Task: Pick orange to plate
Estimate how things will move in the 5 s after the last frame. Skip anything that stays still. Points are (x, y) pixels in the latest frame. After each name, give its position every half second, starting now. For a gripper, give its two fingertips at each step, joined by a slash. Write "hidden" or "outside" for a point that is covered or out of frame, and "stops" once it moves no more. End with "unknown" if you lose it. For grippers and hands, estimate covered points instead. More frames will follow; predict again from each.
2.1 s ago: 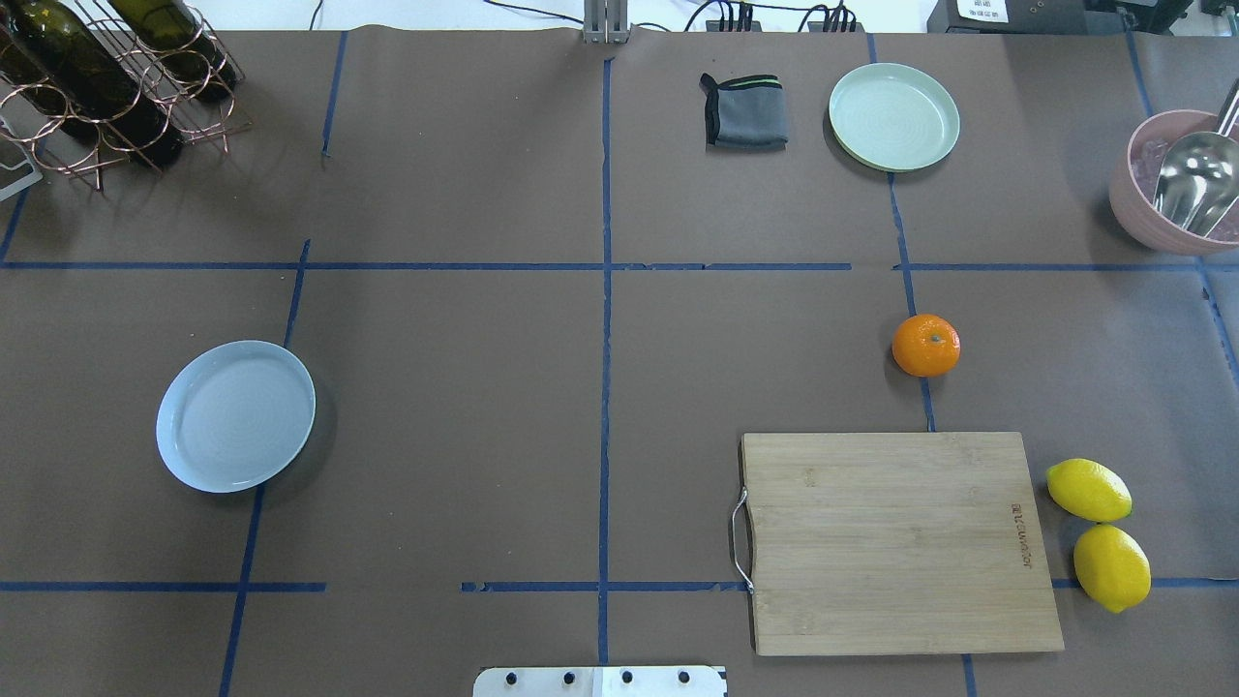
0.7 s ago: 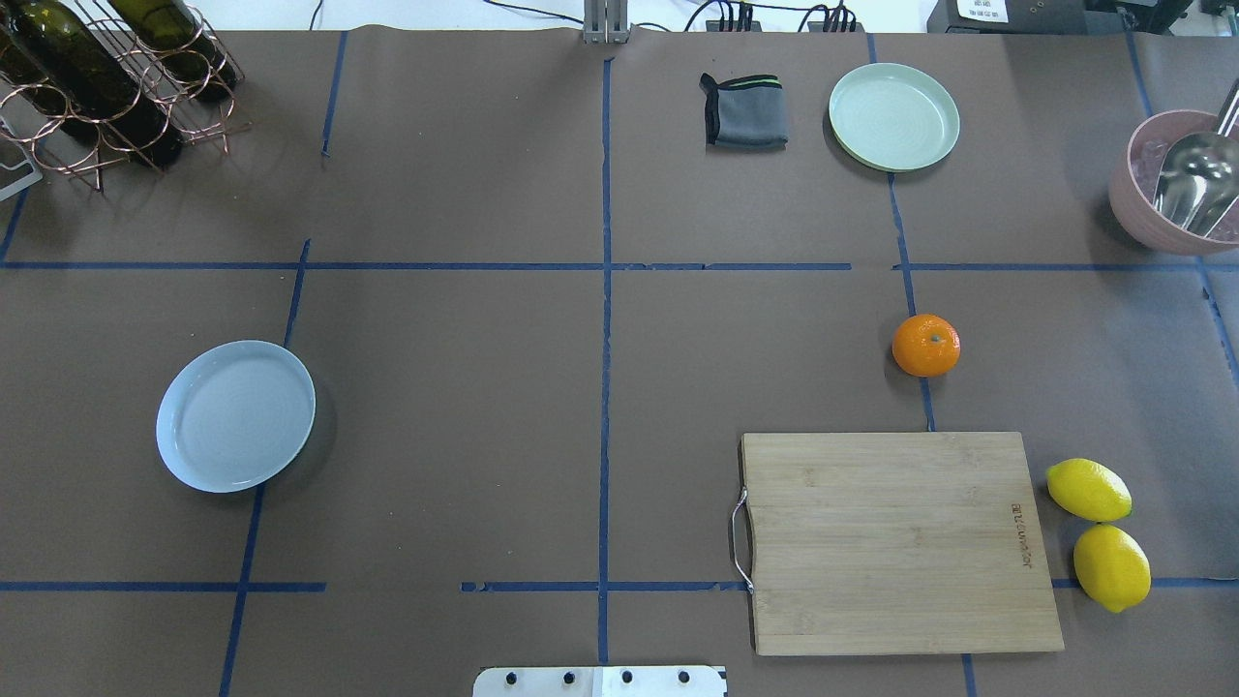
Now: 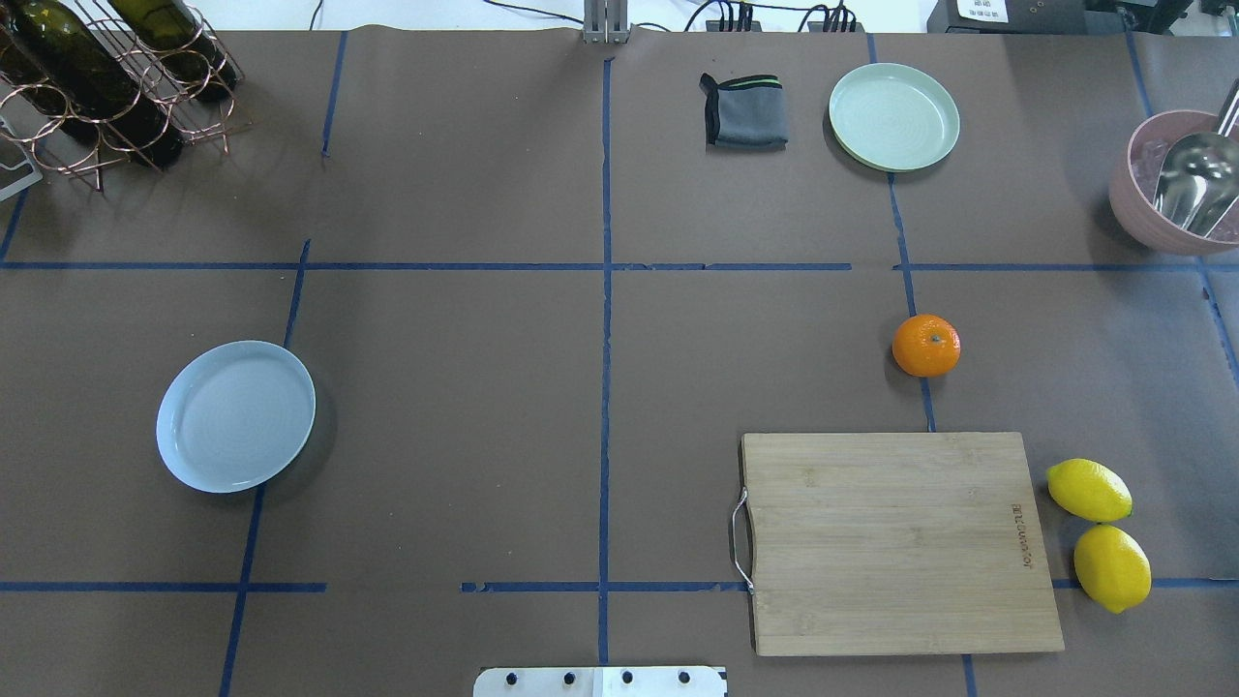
light blue plate: (236, 414) (236, 414) (236, 414) (236, 414) (236, 414) (246, 410) (311, 390) (424, 357) (537, 323) (598, 309) (602, 315)
robot's left gripper: outside (29, 312)/(84, 326) (131, 381)/(169, 383) (154, 406)/(188, 406) (162, 409)/(183, 410) (175, 407)/(176, 407) (212, 387)/(213, 387) (386, 313)/(387, 313) (510, 300)/(511, 300) (533, 314)/(534, 314) (528, 323)/(549, 323)

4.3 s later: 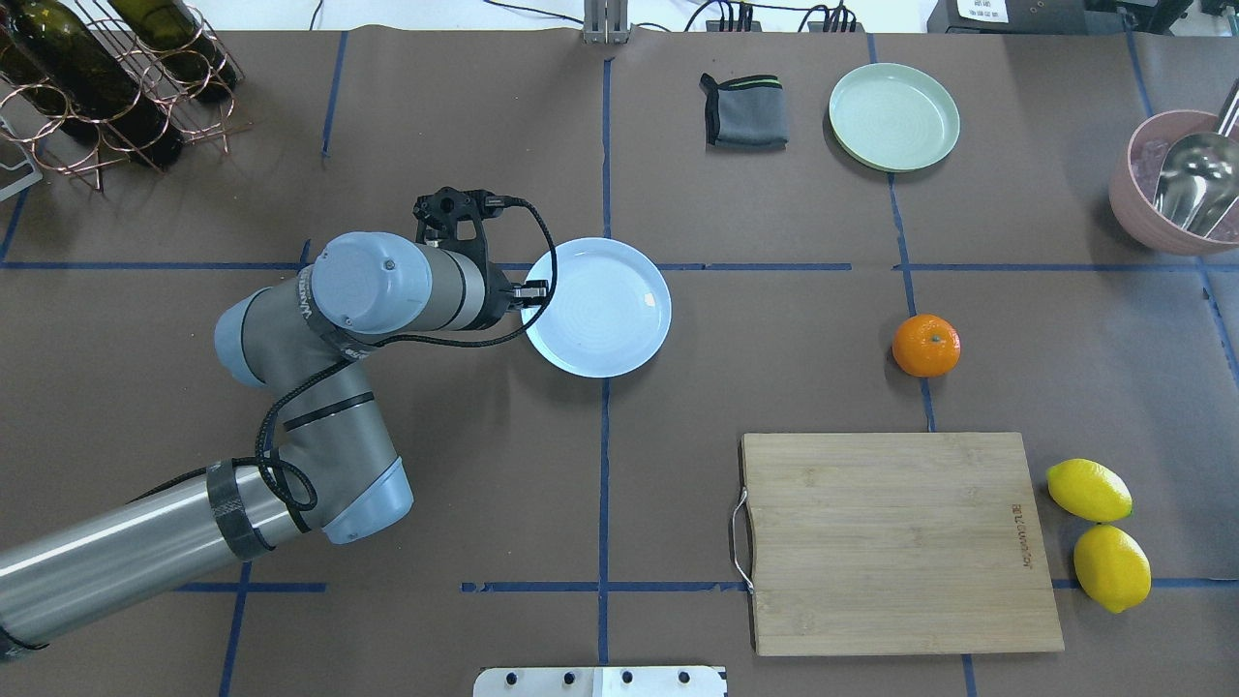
robot's left gripper: (527, 306)/(528, 306) (536, 320)/(539, 320) (503, 316)/(552, 317) (321, 234)/(391, 257) outside/(49, 193) outside outside outside outside stops
robot's right gripper: outside outside outside outside outside (1206, 244)/outside (1108, 237)/(1173, 218) (975, 281)/(1043, 268) (884, 310)/(952, 299) (887, 324)/(955, 313) (886, 334)/(954, 322)

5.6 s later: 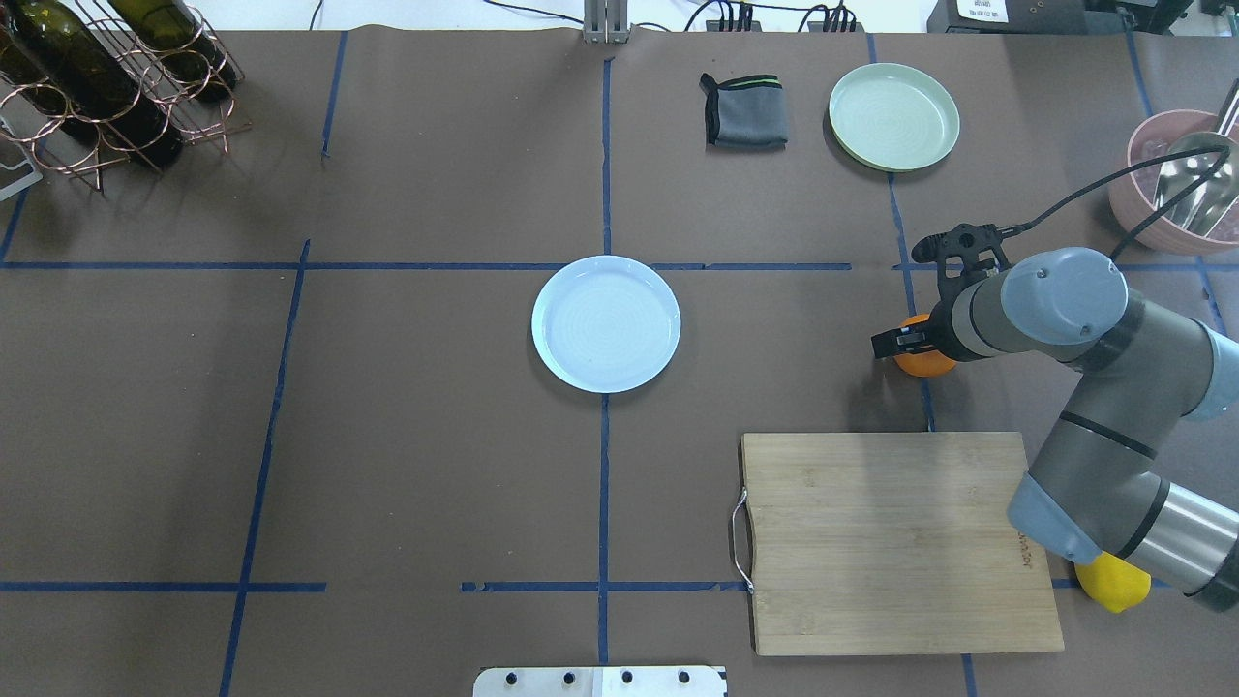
orange: (925, 345) (906, 339) (727, 306) (659, 312) (602, 318) stops
robot's right gripper: (887, 345)/(953, 332) (873, 340)/(929, 329) (698, 300)/(756, 299) (603, 297)/(660, 300) (578, 312)/(634, 316) (573, 311)/(635, 315) (571, 270)/(642, 272) (730, 178)/(813, 168) (1069, 137)/(1146, 101) outside outside

